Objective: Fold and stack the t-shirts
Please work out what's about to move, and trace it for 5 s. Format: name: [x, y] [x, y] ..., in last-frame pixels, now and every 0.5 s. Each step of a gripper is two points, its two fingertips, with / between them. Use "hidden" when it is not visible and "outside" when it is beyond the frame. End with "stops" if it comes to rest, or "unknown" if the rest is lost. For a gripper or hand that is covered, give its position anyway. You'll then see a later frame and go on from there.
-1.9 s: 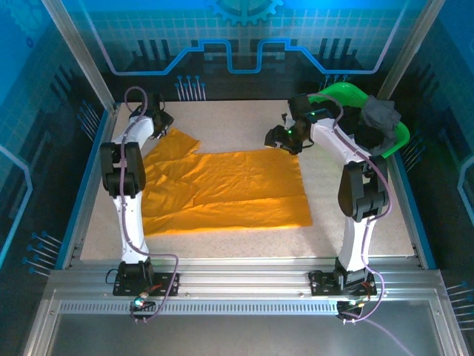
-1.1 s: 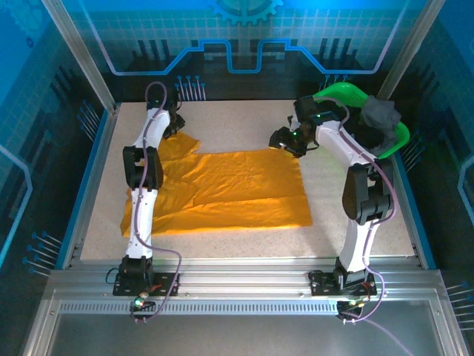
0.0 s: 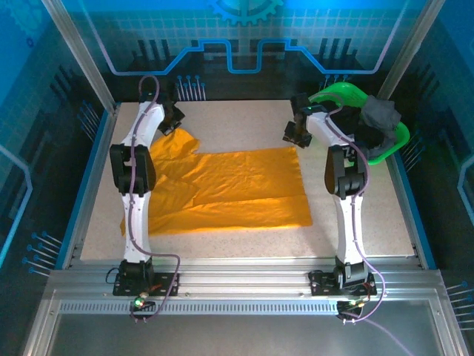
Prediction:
orange t-shirt: [216, 189] [216, 189] [216, 190] [218, 196] [218, 202] [217, 204] [216, 204] [216, 204] [216, 204] [222, 192] [227, 187]
robot's left gripper: [174, 128]/[174, 128] [176, 133]/[177, 133] [171, 139]/[172, 139] [159, 163]/[159, 163] [151, 202]/[152, 201] [148, 215]/[148, 215] [145, 222]/[150, 214] [146, 193]/[149, 188] [132, 194]/[135, 189] [145, 179]/[148, 175] [137, 175]/[139, 173]
robot's right gripper: [288, 141]/[296, 144] [292, 147]/[294, 148] [293, 146]/[293, 146] [296, 144]/[296, 144] [304, 179]/[304, 179] [304, 184]/[304, 184] [305, 184]/[312, 186] [286, 181]/[289, 182] [291, 179]/[294, 180] [293, 166]/[296, 167] [294, 156]/[298, 157]

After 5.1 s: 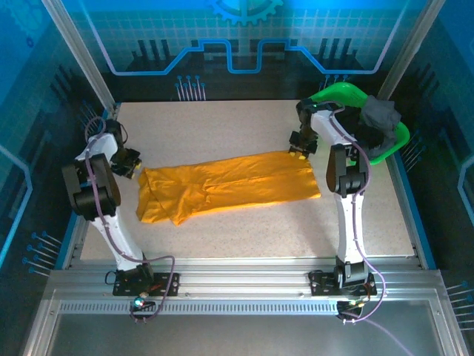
orange t-shirt: [227, 186] [227, 186] [227, 186] [227, 186] [227, 186] [227, 185] [227, 185] [226, 185] [227, 183] [234, 175] [255, 174]
robot's left gripper: [133, 175]/[137, 169] [154, 203]/[159, 194] [156, 199]/[160, 192] [156, 202]/[161, 195] [157, 197]/[158, 196] [154, 187]/[154, 186] [151, 185]/[152, 184] [143, 181]/[148, 175] [170, 194]/[170, 192] [189, 146]/[190, 144] [245, 122]/[246, 119]
robot's right gripper: [293, 155]/[298, 157] [267, 161]/[277, 165] [265, 169]/[276, 173] [265, 169]/[276, 173] [265, 169]/[276, 173] [265, 170]/[276, 174] [266, 169]/[277, 174] [274, 165]/[284, 169] [287, 163]/[292, 164] [296, 195]/[302, 196] [272, 222]/[279, 225]

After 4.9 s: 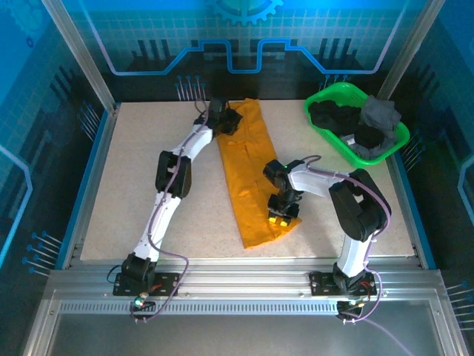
orange t-shirt: [255, 174] [257, 174] [257, 174] [257, 174] [257, 175] [257, 175] [256, 178] [255, 174] [254, 165] [254, 156] [253, 153]
robot's left gripper: [239, 123]/[240, 121] [243, 118]/[247, 109] [239, 191]/[245, 185] [231, 245]/[239, 240] [233, 247]/[241, 241] [238, 246]/[243, 242] [234, 245]/[234, 244] [228, 241]/[228, 241] [231, 180]/[231, 180] [230, 152]/[230, 152] [226, 155]/[232, 146]
robot's right gripper: [275, 222]/[281, 224] [279, 200]/[289, 208] [294, 209]/[305, 211] [292, 222]/[301, 222] [295, 224]/[295, 224] [295, 226]/[295, 226] [293, 235]/[293, 235] [289, 233]/[290, 233] [284, 180]/[284, 180] [277, 155]/[277, 155] [273, 148]/[283, 153]

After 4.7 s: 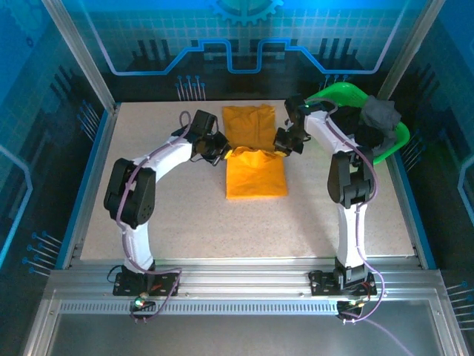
orange t-shirt: [253, 153] [253, 152] [253, 152] [253, 150] [252, 168] [252, 175] [252, 169] [252, 166] [253, 164] [253, 164] [238, 158]
robot's left gripper: [230, 153]/[230, 153] [222, 160]/[229, 151] [228, 206]/[234, 196] [234, 197]/[235, 195] [228, 207]/[228, 207] [225, 226]/[225, 226] [226, 173]/[226, 172] [228, 142]/[228, 142] [226, 160]/[232, 150] [250, 195]/[254, 180] [269, 193]/[271, 180]
robot's right gripper: [277, 154]/[278, 154] [276, 149]/[288, 154] [283, 187]/[295, 193] [281, 191]/[283, 192] [282, 205]/[282, 205] [286, 226]/[286, 226] [283, 174]/[284, 174] [279, 142]/[280, 142] [277, 141]/[289, 148] [283, 175]/[295, 183] [295, 173]/[306, 181]

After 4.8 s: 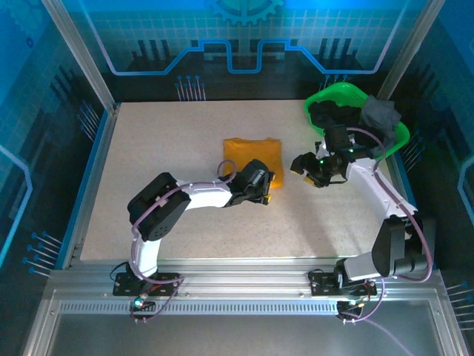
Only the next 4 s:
orange t-shirt: [253, 164] [217, 149] [182, 134] [154, 122] stops
robot's left gripper: [268, 194]/[272, 179] [267, 181]/[267, 181] [200, 151]/[200, 151] [166, 137]/[167, 136] [156, 140]/[165, 119] [139, 175]/[159, 155] [143, 187]/[169, 181] [145, 172]/[169, 168] [147, 167]/[172, 164]
robot's right gripper: [292, 171]/[304, 179] [295, 174]/[306, 182] [293, 172]/[304, 180] [285, 166]/[295, 173] [283, 145]/[297, 152] [309, 145]/[334, 153] [321, 190]/[348, 191] [315, 167]/[340, 167] [307, 167]/[331, 164]

